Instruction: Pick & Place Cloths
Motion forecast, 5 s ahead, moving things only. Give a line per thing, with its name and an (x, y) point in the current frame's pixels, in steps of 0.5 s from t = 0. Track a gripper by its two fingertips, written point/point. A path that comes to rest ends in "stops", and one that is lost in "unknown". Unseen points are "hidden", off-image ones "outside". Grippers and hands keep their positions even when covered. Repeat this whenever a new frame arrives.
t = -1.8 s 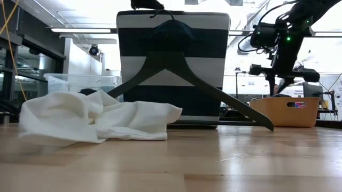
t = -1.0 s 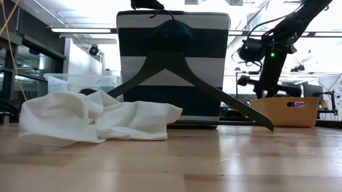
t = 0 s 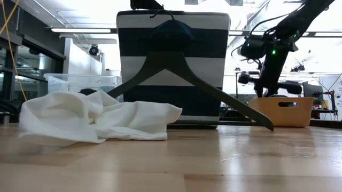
robot's right gripper: (252, 108)/(252, 108) (260, 105)/(260, 105) (273, 104)/(274, 104) (275, 113)/(275, 113) (270, 126)/(270, 126) (270, 113)/(270, 113) (264, 99)/(264, 99) (253, 76)/(253, 76) (250, 56)/(250, 56) (261, 45)/(261, 45) (262, 47)/(262, 47)

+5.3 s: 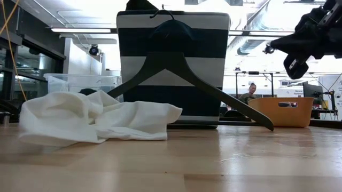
striped fabric bin: (172, 69) (172, 69) (172, 69) (171, 68) (168, 67) (166, 68) stops
robot's left gripper: (158, 13)/outside (157, 14)/outside (152, 20)/(158, 5) (134, 21)/(137, 4) (122, 12)/outside (128, 10)/(133, 12) (132, 8)/(138, 7) (138, 0)/outside outside outside outside

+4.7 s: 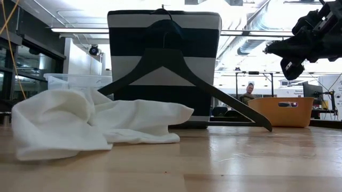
white cloth: (95, 123) (95, 123) (95, 123) (95, 123) (95, 125) (101, 127) (116, 126) (104, 127) (115, 91) (152, 24) (171, 5)
robot's left gripper: outside (77, 13)/outside (82, 35)/(44, 11) (83, 73)/(66, 63) (83, 101)/(65, 100) (99, 114)/(85, 115) (98, 124)/(87, 124) (93, 114)/(92, 114) (104, 43)/(102, 41) outside outside

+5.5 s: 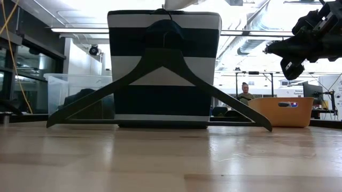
white cloth: (181, 2) (148, 22) (116, 42) (93, 58) (84, 66) (88, 81) (87, 86) (87, 92) (87, 95) stops
robot's left gripper: outside outside (107, 14)/(108, 15) (86, 39)/(87, 40) (87, 46)/(87, 46) (95, 61)/(96, 62) (89, 74)/(90, 74) (89, 88)/(89, 88) (91, 103)/(92, 104) (92, 98)/(97, 99) (95, 67)/(105, 66)

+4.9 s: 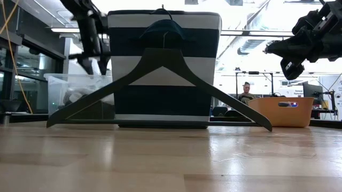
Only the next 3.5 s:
robot's left gripper: (92, 75)/(103, 75) (114, 26)/(117, 21) outside (77, 20)/(77, 20) (67, 22)/(67, 22) (64, 32)/(64, 32) (69, 37)/(69, 37) (69, 37)/(69, 37)

